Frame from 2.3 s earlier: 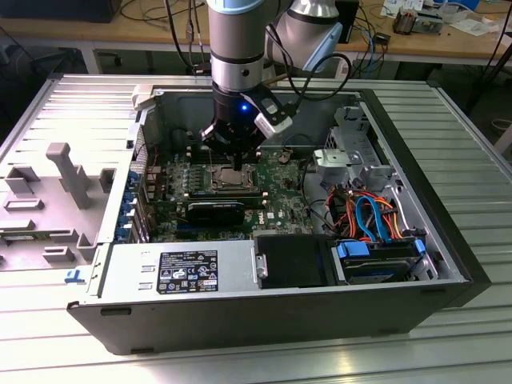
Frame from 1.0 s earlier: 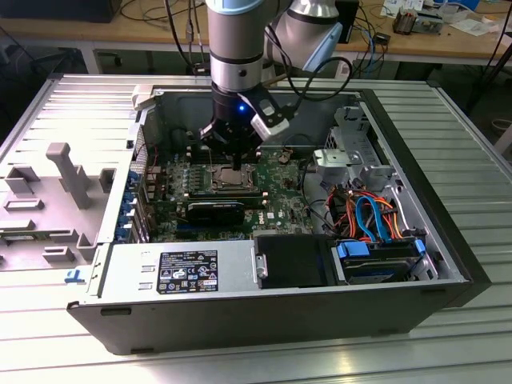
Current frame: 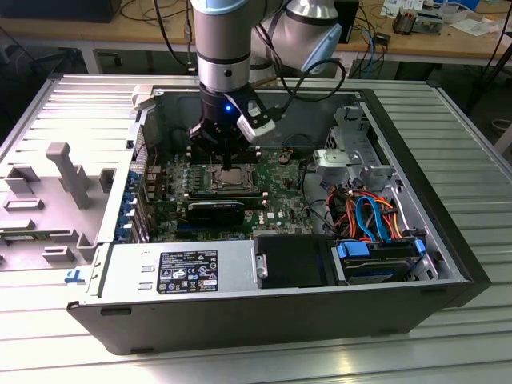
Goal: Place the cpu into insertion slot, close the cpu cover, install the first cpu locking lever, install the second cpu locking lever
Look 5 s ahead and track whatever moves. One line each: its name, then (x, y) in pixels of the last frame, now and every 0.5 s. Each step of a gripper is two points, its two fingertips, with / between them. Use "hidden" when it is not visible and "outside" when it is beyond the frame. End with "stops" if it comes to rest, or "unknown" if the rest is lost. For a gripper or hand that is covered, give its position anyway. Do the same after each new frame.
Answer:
gripper: (228, 167)/(228, 167) (222, 167)/(221, 167) (215, 166)/(215, 166) (207, 164)/(207, 164) (201, 162)/(201, 162) (199, 157)/(198, 157) (198, 152)/(198, 152) stops

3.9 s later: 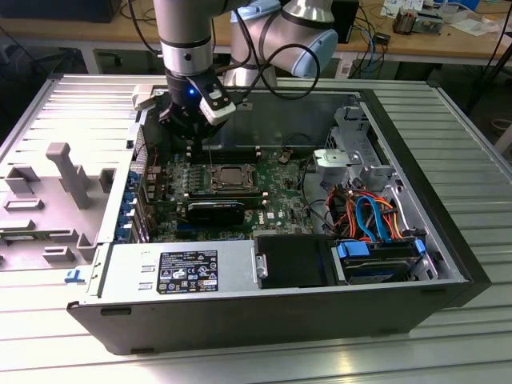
metal cpu locking lever: (210, 158) (211, 157) (211, 157) (211, 157) (212, 156) (213, 155) (218, 156) (226, 157) stops

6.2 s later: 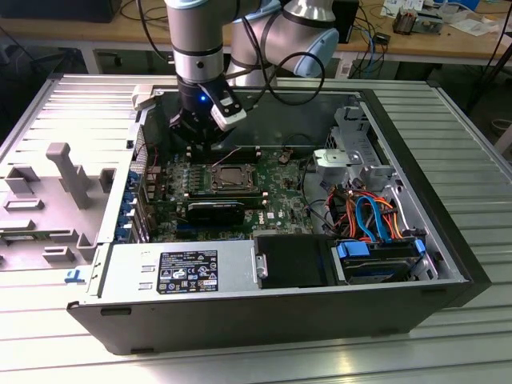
gripper: (208, 157)/(207, 157) (208, 157)/(208, 157) (208, 157)/(208, 157) (209, 158)/(209, 158) (210, 158)/(209, 158) (211, 159)/(211, 159) (213, 160)/(213, 160) (216, 161)/(216, 161) (218, 161)/(218, 161) (222, 162)/(222, 162) (225, 163)/(225, 163)

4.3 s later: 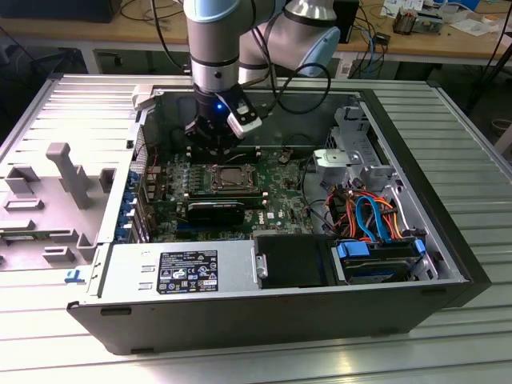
gripper: (221, 162)/(220, 162) (223, 163)/(223, 163) (226, 163)/(226, 164) (228, 164)/(228, 164) (230, 165)/(230, 165) (231, 165)/(231, 165) (233, 165)/(233, 165) (235, 165)/(235, 165) (237, 165)/(236, 165) (239, 165)/(239, 165) (241, 165)/(241, 165)

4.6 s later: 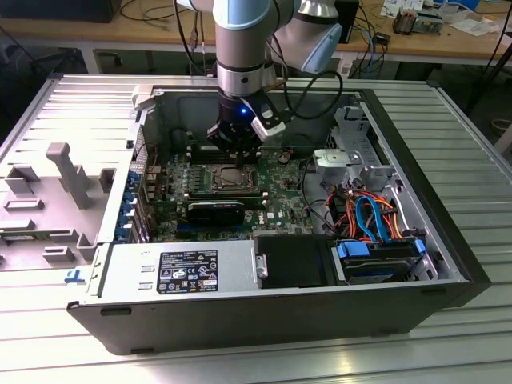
gripper: (240, 165)/(239, 165) (242, 166)/(241, 166) (242, 165)/(242, 165) (242, 164)/(242, 164) (242, 161)/(242, 161) (242, 162)/(242, 162) (243, 168)/(243, 168) (244, 174)/(243, 174) (244, 174)/(243, 174) (244, 170)/(244, 170) (244, 169)/(244, 169)

